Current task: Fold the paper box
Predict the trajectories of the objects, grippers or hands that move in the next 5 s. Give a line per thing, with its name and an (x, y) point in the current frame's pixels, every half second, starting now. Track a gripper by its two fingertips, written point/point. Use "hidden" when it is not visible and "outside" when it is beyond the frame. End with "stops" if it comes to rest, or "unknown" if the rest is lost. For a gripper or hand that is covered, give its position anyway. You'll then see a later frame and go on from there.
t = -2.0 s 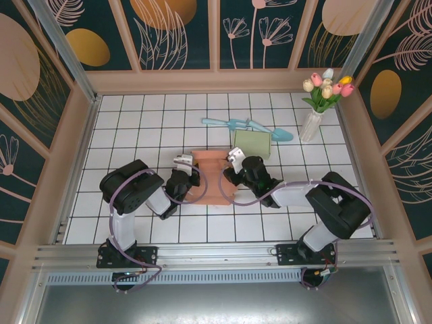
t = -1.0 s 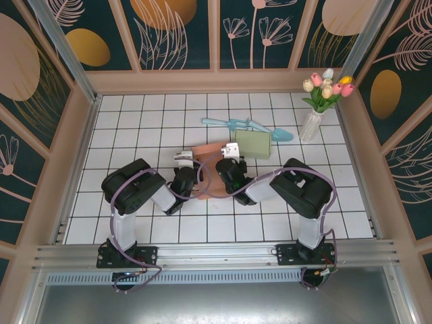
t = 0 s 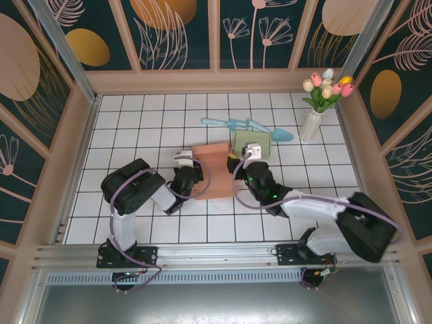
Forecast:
salmon pink paper box: (215, 171) (220, 180) (221, 186) (222, 185) (220, 182) (220, 182) (231, 166) (219, 170) (208, 174) (209, 177) (209, 180)
robot's left gripper: (194, 158)/(195, 158) (210, 160)/(211, 160) (216, 171)/(217, 172) (207, 163)/(211, 170) (208, 116)/(228, 127) (195, 167)/(215, 157) (212, 164)/(213, 163) (209, 158)/(209, 159) (205, 158)/(206, 159) (200, 172)/(200, 173) (203, 172)/(203, 173)
robot's right gripper: (232, 155)/(243, 153) (266, 159)/(277, 157) (268, 175)/(277, 169) (267, 179)/(274, 173) (267, 178)/(276, 172) (267, 178)/(276, 173) (268, 177)/(276, 172) (261, 175)/(274, 169) (246, 174)/(258, 163) (236, 159)/(239, 147) (222, 179)/(220, 167)

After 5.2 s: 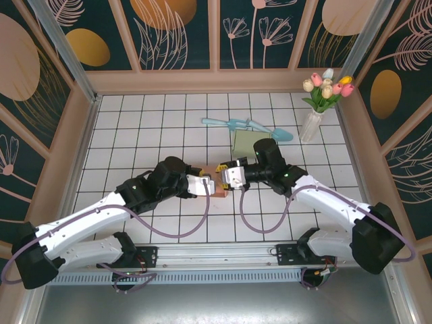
salmon pink paper box: (209, 181) (211, 178) (216, 168) (216, 165) (215, 167) (214, 171) (212, 172) (209, 176) (205, 180) (204, 179) (205, 183)
robot's left gripper: (203, 174)/(203, 175) (204, 175)/(204, 176) (201, 152)/(207, 164) (142, 112)/(164, 107) (172, 142)/(185, 130) (190, 147)/(201, 136) (183, 152)/(196, 140) (187, 154)/(199, 142) (186, 167)/(194, 159) (187, 168)/(194, 160) (182, 179)/(190, 173)
robot's right gripper: (218, 182)/(217, 172) (217, 175)/(217, 174) (230, 160)/(230, 160) (234, 155)/(234, 155) (232, 156)/(232, 156) (228, 160)/(228, 160) (227, 161)/(227, 161) (225, 162)/(225, 162) (224, 171)/(224, 171) (224, 173)/(224, 171) (228, 184)/(224, 173)

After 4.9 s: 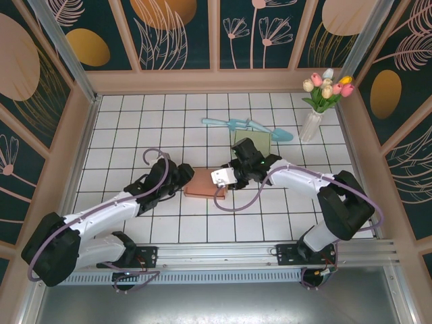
robot's left gripper: (183, 177)/(191, 170) (180, 183)/(188, 177) (178, 188)/(186, 181) (176, 188)/(184, 181) (168, 186)/(184, 175) (172, 191)/(189, 183) (176, 191)/(195, 181) (179, 196)/(196, 185) (182, 199)/(198, 187) (186, 197)/(201, 186) (188, 195)/(202, 184)
robot's right gripper: (225, 182)/(223, 173) (232, 180)/(230, 166) (221, 162)/(236, 154) (218, 179)/(231, 176) (219, 178)/(232, 176) (219, 180)/(232, 177) (219, 181)/(231, 178) (219, 181)/(231, 178) (219, 181)/(232, 179) (220, 181)/(232, 179) (222, 183)/(235, 180)

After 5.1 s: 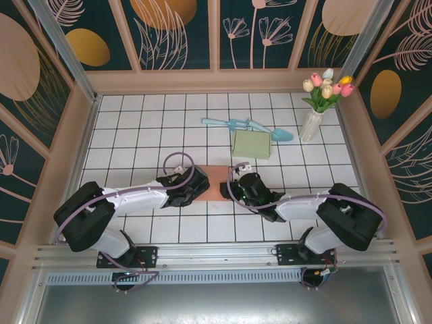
salmon pink paper box: (209, 182) (209, 182) (209, 182) (209, 182) (209, 181) (209, 179) (209, 176) (209, 172) (206, 172) stops
robot's left gripper: (188, 195)/(202, 184) (189, 195)/(202, 184) (189, 195)/(202, 184) (188, 195)/(202, 184) (188, 194)/(202, 183) (189, 192)/(202, 182) (191, 191)/(203, 181) (193, 187)/(205, 177) (191, 191)/(207, 183) (185, 173)/(200, 164) (176, 161)/(193, 154)
robot's right gripper: (223, 183)/(235, 181) (219, 191)/(231, 188) (219, 198)/(231, 195) (221, 198)/(230, 196) (221, 198)/(230, 196) (223, 195)/(231, 193) (225, 191)/(233, 189) (225, 181)/(233, 180) (227, 175)/(235, 175) (231, 172)/(237, 172) (234, 169)/(234, 169)

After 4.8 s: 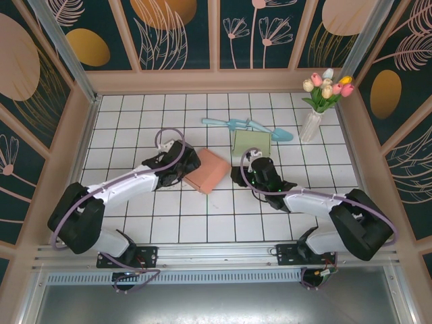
robot's left gripper: (177, 169)/(193, 160) (181, 158)/(197, 153) (192, 160)/(205, 156) (199, 163)/(211, 158) (198, 163)/(210, 156) (190, 173)/(202, 167) (190, 171)/(203, 164) (177, 166)/(191, 157) (194, 152)/(208, 145) (204, 152)/(217, 146) (183, 168)/(196, 159)
robot's right gripper: (233, 169)/(239, 169) (229, 167)/(230, 167) (228, 171)/(228, 171) (225, 167)/(225, 167) (235, 167)/(235, 167) (226, 187)/(226, 187) (212, 188)/(212, 188) (224, 175)/(226, 175) (237, 167)/(238, 167) (229, 163)/(231, 163) (225, 153)/(237, 151)

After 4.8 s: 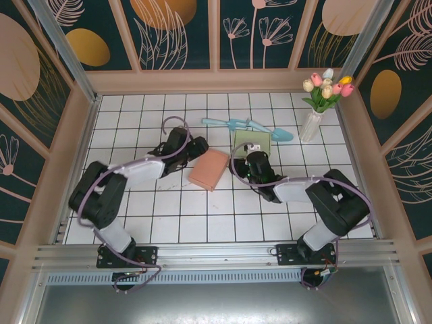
salmon pink paper box: (209, 169) (211, 169) (211, 169) (209, 163) (204, 152) (201, 146) stops
robot's left gripper: (190, 153)/(204, 145) (178, 185)/(191, 175) (191, 184)/(202, 174) (196, 175)/(207, 165) (183, 148)/(196, 139) (179, 141)/(193, 131) (166, 142)/(182, 130) (130, 128)/(152, 116) (110, 154)/(133, 144) (108, 156)/(131, 148) (113, 150)/(137, 145)
robot's right gripper: (232, 160)/(242, 160) (212, 149)/(223, 145) (210, 154)/(220, 150) (218, 155)/(228, 152) (211, 150)/(220, 148) (208, 145)/(219, 142) (219, 140)/(232, 138) (291, 125)/(315, 133) (304, 150)/(326, 159) (289, 150)/(311, 151) (290, 144)/(313, 146)

